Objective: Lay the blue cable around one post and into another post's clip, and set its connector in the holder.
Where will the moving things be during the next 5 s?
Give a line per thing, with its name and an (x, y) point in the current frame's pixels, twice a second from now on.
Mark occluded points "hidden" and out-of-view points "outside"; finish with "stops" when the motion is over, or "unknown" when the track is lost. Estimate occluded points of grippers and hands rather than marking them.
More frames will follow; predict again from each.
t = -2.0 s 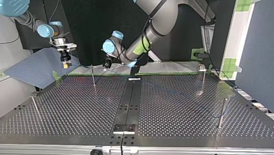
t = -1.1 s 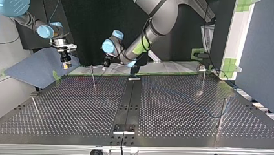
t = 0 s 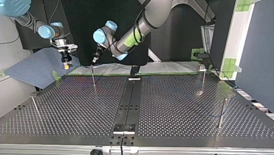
small cable connector: (68, 66) (68, 66) (68, 66) (68, 66) (65, 66) stops
robot's left gripper: (95, 60) (95, 59) (97, 58) (99, 59) (99, 61) (101, 66) (108, 66) (116, 66) (120, 62) (124, 58) (127, 56)
robot's right gripper: (68, 66) (69, 66) (69, 66) (69, 66) (67, 66) (63, 65) stops

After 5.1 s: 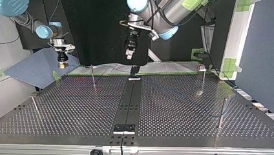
blue cable: (163, 87) (163, 87) (162, 87) (161, 87) (158, 88) (154, 87) (151, 84) (151, 85) (151, 85) (149, 84) (148, 84)
small cable connector: (63, 65) (63, 65) (62, 66) (58, 71) (53, 75) (44, 79) (37, 83) (39, 82) (36, 82) (32, 83) (27, 83)
robot's left gripper: (129, 56) (134, 53) (141, 48) (147, 40) (154, 35) (158, 29) stops
robot's right gripper: (64, 66) (64, 66) (64, 66) (59, 71) (54, 75) (45, 79) (36, 84) (40, 82) (36, 81) (31, 84) (28, 83)

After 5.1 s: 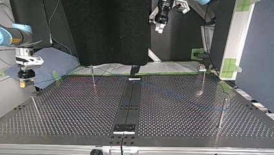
small cable connector: (27, 83) (28, 85) (30, 87) (32, 89) (32, 89) (32, 90) (33, 90) (34, 90) stops
robot's right gripper: (27, 83) (28, 85) (32, 86) (32, 88) (32, 89) (33, 88) (33, 90) (34, 90) stops

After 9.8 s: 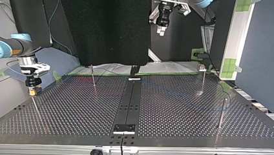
blue cable: (148, 83) (148, 83) (148, 83) (148, 83) (148, 83) (148, 83) (148, 83) (148, 83) (149, 83) (155, 86) (157, 89)
small cable connector: (35, 91) (35, 91) (35, 91) (35, 91) (34, 91) (34, 91) (34, 91) (34, 91) (46, 83) (101, 58) (125, 54)

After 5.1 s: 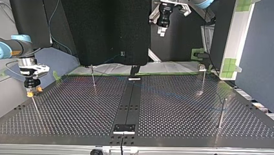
small cable connector: (123, 54) (81, 58) (121, 54) (108, 54) (94, 56) (117, 54) (116, 53) (115, 55) (121, 54) (101, 54) (105, 55)
robot's left gripper: (161, 34) (161, 34) (161, 34) (162, 32) (162, 34) (163, 37) (164, 42) stops
robot's right gripper: (34, 92) (40, 91) (51, 90) (56, 88) (69, 81) (76, 78) (83, 70) stops

